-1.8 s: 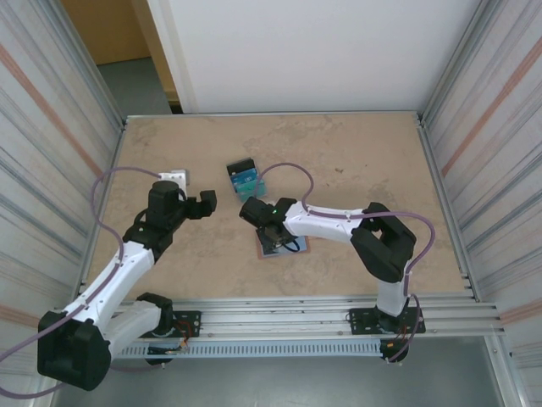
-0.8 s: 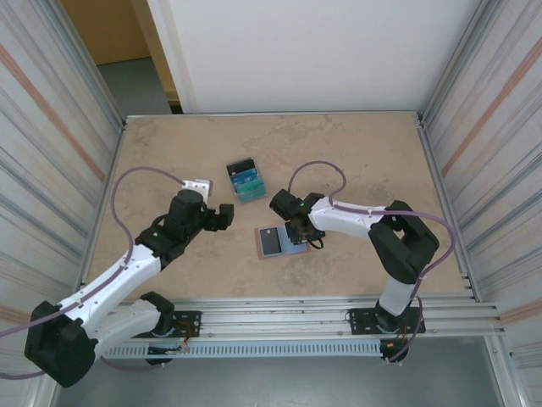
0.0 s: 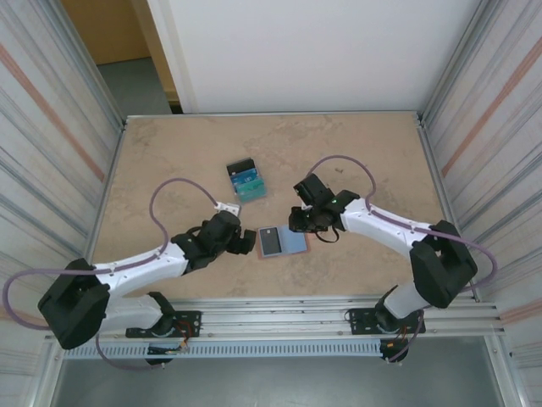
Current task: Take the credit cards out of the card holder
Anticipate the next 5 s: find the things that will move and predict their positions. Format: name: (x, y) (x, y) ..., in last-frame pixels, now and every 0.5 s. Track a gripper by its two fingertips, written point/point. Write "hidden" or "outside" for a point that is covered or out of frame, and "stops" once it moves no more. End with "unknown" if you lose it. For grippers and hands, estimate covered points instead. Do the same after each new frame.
robot's left gripper: (222, 227)/(251, 234) (234, 239)/(261, 247) (235, 238)/(263, 246) (233, 238)/(261, 247) (232, 239)/(260, 248) (232, 239)/(260, 248) (232, 239)/(260, 248) (232, 239)/(260, 248) (233, 235)/(261, 245) (242, 224)/(270, 234) (243, 226)/(270, 237)
robot's right gripper: (291, 223)/(296, 223) (277, 232)/(281, 232) (276, 240)/(281, 241) (275, 242)/(280, 243) (276, 242)/(279, 243) (277, 242)/(279, 243) (277, 241)/(278, 241) (283, 237)/(284, 238) stops

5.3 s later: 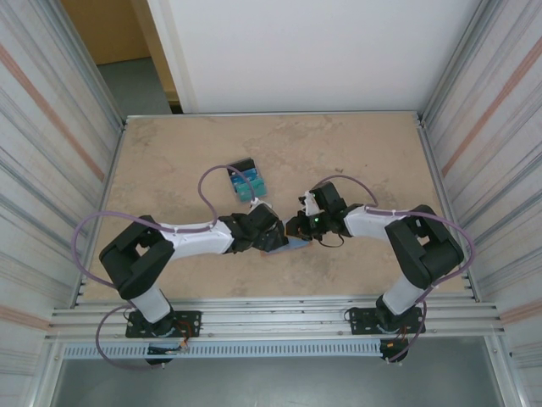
black credit card: (277, 234) (284, 231) (292, 228) (294, 224) (287, 224) (279, 228) (276, 231) (273, 216) (272, 207) (271, 210) (271, 218)
robot's left gripper: (243, 224)/(270, 236) (243, 224)/(270, 236) (240, 226)/(267, 237) (234, 210)/(263, 217) (258, 201)/(275, 217) (275, 220)/(277, 225) (274, 226)/(274, 226) (262, 210)/(262, 210) (264, 204)/(264, 204) (258, 201)/(264, 206) (249, 195)/(265, 219)
robot's right gripper: (283, 231)/(285, 232) (282, 231)/(282, 231) (296, 225)/(296, 225) (300, 218)/(300, 218) (288, 221)/(288, 220) (282, 227)/(282, 227) (282, 226)/(287, 217) (285, 215)/(292, 209) (276, 208)/(280, 203) (277, 206)/(277, 206) (277, 219)/(277, 219)

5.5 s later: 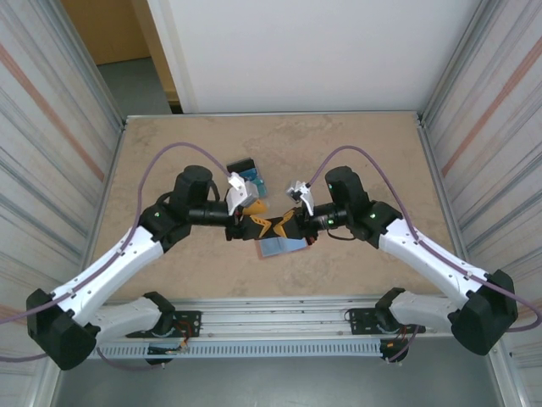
black credit card: (271, 227) (262, 208) (251, 187) (242, 168) stops
robot's left gripper: (267, 212)/(270, 226) (272, 227)/(272, 227) (256, 198)/(256, 198) (241, 170)/(241, 170) (245, 161)/(245, 161) (243, 160)/(243, 160) (244, 163)/(244, 163) (244, 162)/(245, 166) (239, 150)/(246, 162) (220, 165)/(244, 184) (191, 187)/(220, 192)
robot's right gripper: (274, 227)/(274, 226) (275, 228)/(275, 227) (282, 215)/(293, 203) (291, 197)/(315, 187) (297, 190)/(324, 183) (301, 188)/(328, 182) (301, 188)/(328, 182) (301, 188)/(328, 182) (295, 197)/(320, 191) (278, 224)/(294, 218) (256, 242)/(269, 236)

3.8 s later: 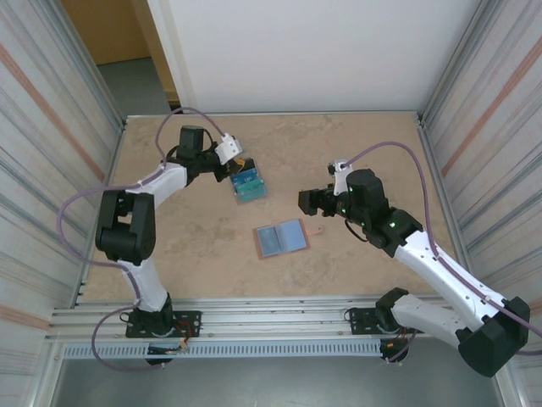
robot's left gripper: (243, 158)/(245, 162) (231, 158)/(250, 182) (197, 178)/(226, 187) (183, 194)/(213, 195) (182, 196)/(212, 197) (182, 196)/(212, 197) (182, 196)/(212, 197) (185, 196)/(215, 198) (185, 197)/(215, 200) (190, 198)/(221, 204) (210, 210)/(239, 221)
robot's right gripper: (300, 191)/(327, 184) (284, 212)/(304, 206) (263, 239)/(276, 233) (256, 247)/(270, 240) (259, 249)/(274, 241) (259, 249)/(272, 242) (260, 247)/(269, 242) (260, 243)/(266, 240) (266, 237)/(275, 234) (278, 240)/(288, 237) (285, 240)/(295, 237)

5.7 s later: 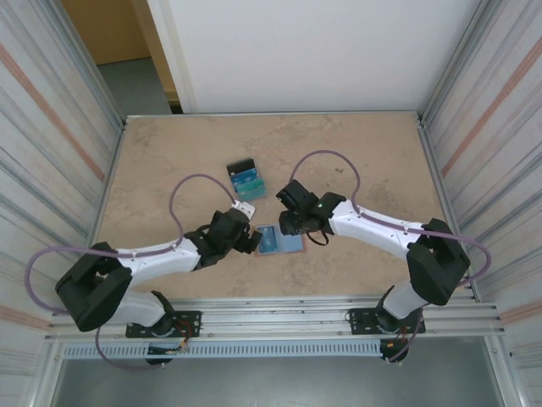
robot's right gripper: (284, 223)/(296, 220) (277, 227)/(285, 227) (271, 231)/(278, 231) (271, 233)/(277, 233) (271, 237)/(277, 237) (271, 236)/(276, 237) stops

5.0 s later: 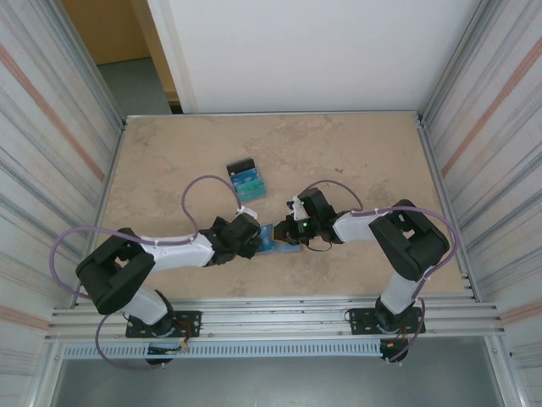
blue credit card: (265, 238) (266, 237) (268, 236) (273, 232) (279, 226) (278, 224) (274, 227) (275, 232) (275, 229) (274, 223) (273, 216)
robot's left gripper: (227, 225)/(253, 239) (227, 225)/(253, 239) (227, 225)/(253, 239) (227, 225)/(253, 239) (228, 215)/(256, 228) (248, 200)/(265, 214) (265, 213)/(271, 226) (271, 230)/(271, 230) (267, 224)/(268, 224) (263, 211)/(263, 212) (264, 212)/(264, 212)
robot's right gripper: (270, 235)/(272, 236) (271, 233)/(273, 234) (274, 231)/(275, 232) (279, 229)/(279, 229) (287, 222)/(288, 222) (281, 218)/(282, 218) (277, 223)/(277, 223) (279, 223)/(279, 223) (286, 215)/(295, 205) (284, 214)/(291, 205) (277, 213)/(278, 208)

